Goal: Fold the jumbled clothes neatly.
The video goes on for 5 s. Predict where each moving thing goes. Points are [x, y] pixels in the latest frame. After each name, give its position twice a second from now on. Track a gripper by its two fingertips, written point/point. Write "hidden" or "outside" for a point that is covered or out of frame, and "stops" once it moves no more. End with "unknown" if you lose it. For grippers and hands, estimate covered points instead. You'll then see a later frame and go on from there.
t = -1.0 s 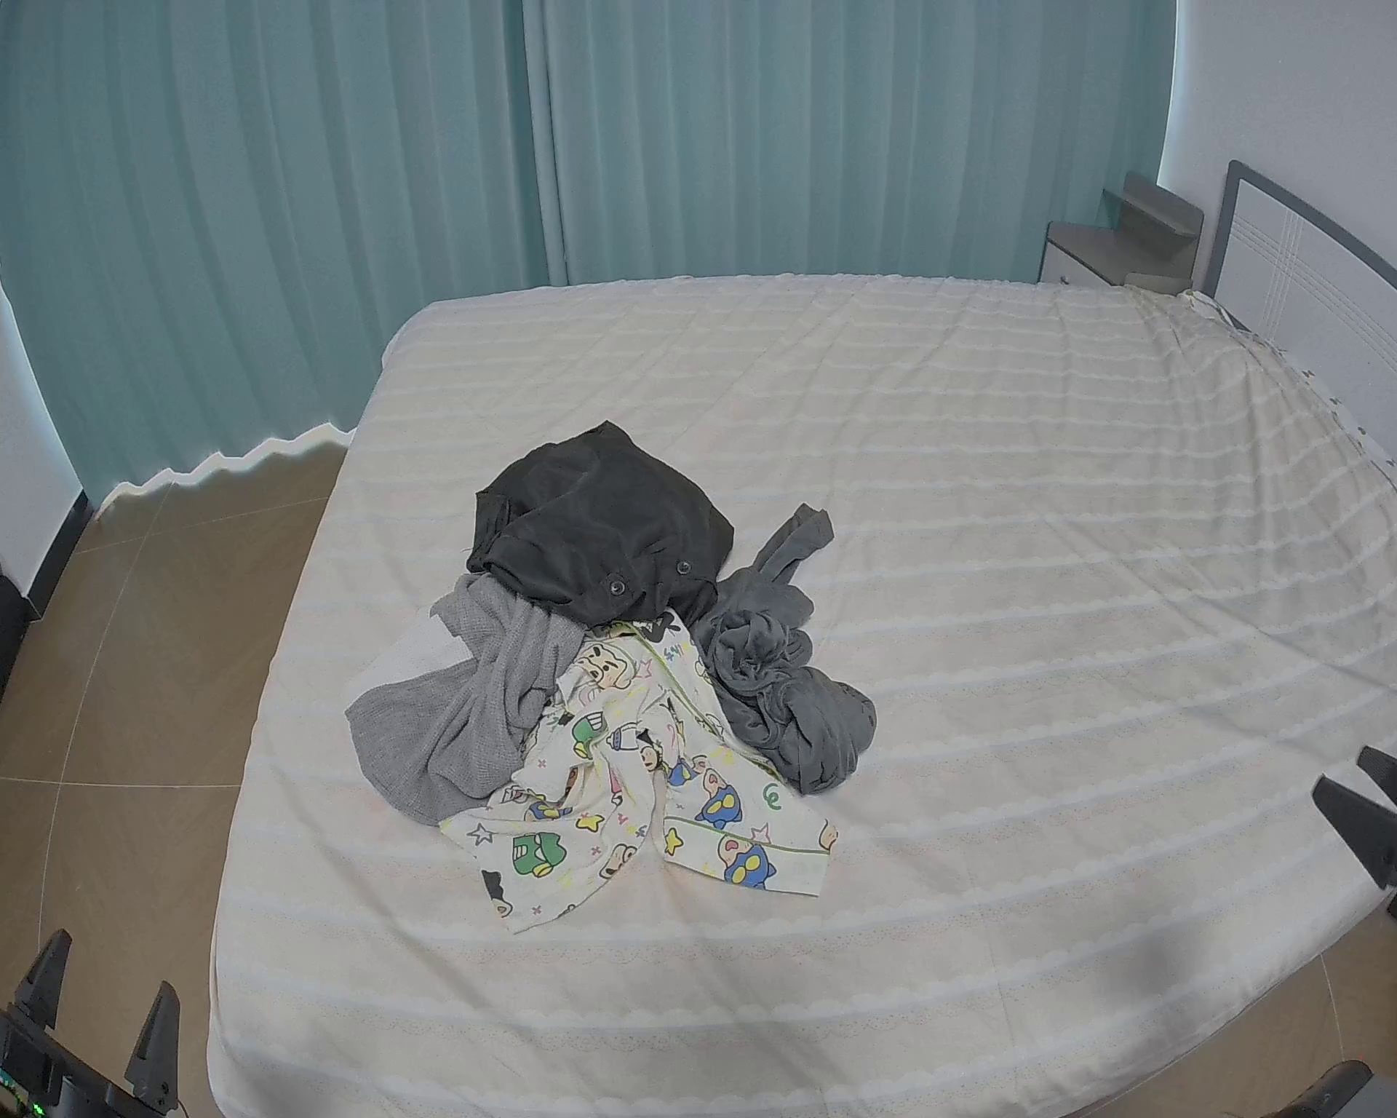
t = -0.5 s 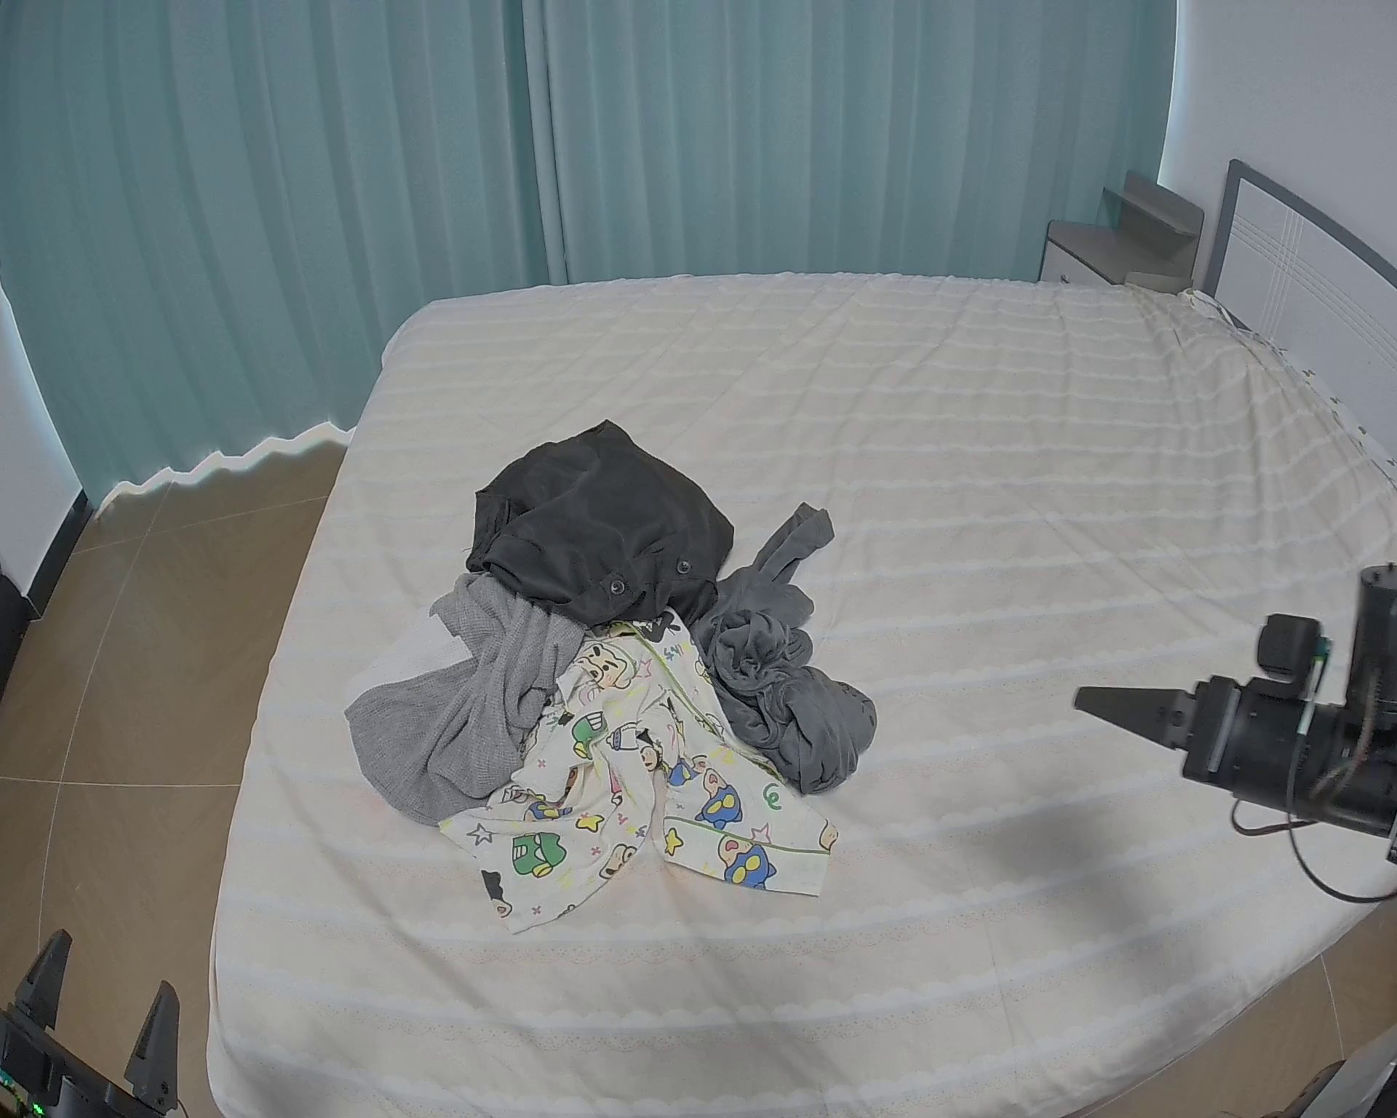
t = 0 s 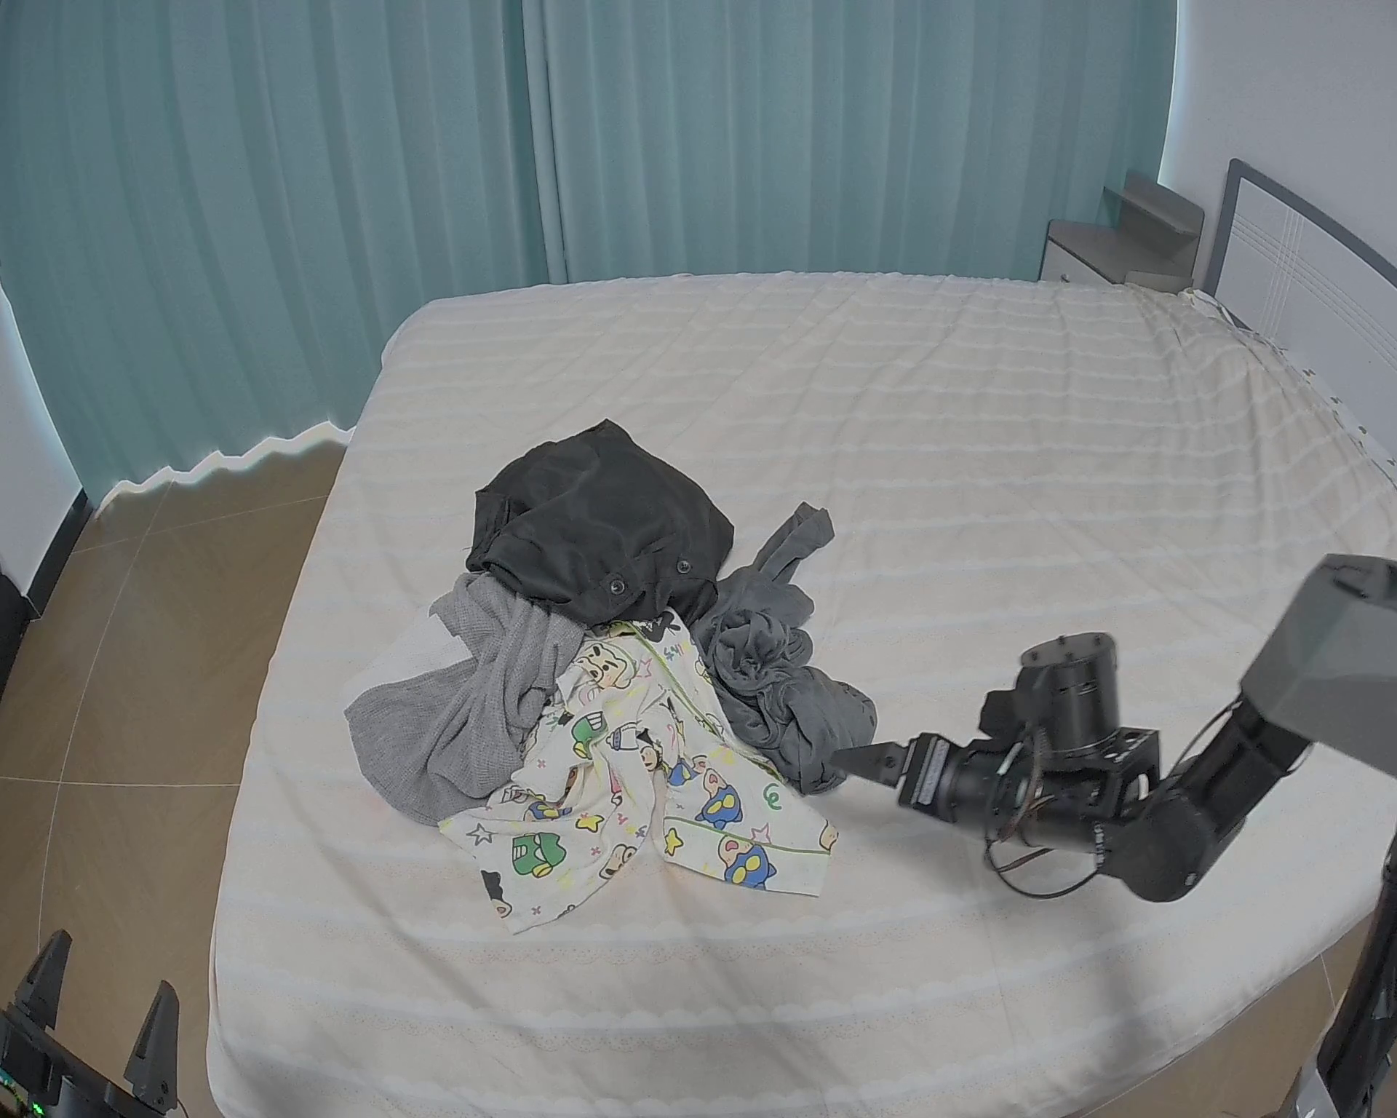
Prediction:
white cartoon-print garment: [631, 773] [631, 773] [630, 773] [631, 771] [648, 751] [681, 706] [709, 652] [679, 611] [638, 602] [633, 596] [664, 574]
robot's left gripper: [65, 941]/[162, 992] [65, 941]/[162, 992] [65, 941]/[162, 992] [65, 941]/[162, 992] [65, 940]/[163, 993] [69, 937]/[175, 1003] [27, 824]/[123, 954] [326, 917]/[409, 1057] [476, 929]/[568, 1039] [546, 899]/[671, 944] [537, 826]/[671, 831]
robot's right gripper: [834, 747]/[913, 783] [761, 805]/[844, 833] [726, 797]/[808, 823] [743, 814]/[751, 816] [762, 758]/[766, 760] [801, 562]/[806, 564] [792, 381]/[797, 386] [654, 250]/[661, 257] [543, 204]/[552, 211] [570, 195]/[578, 203] [612, 198]/[620, 206]

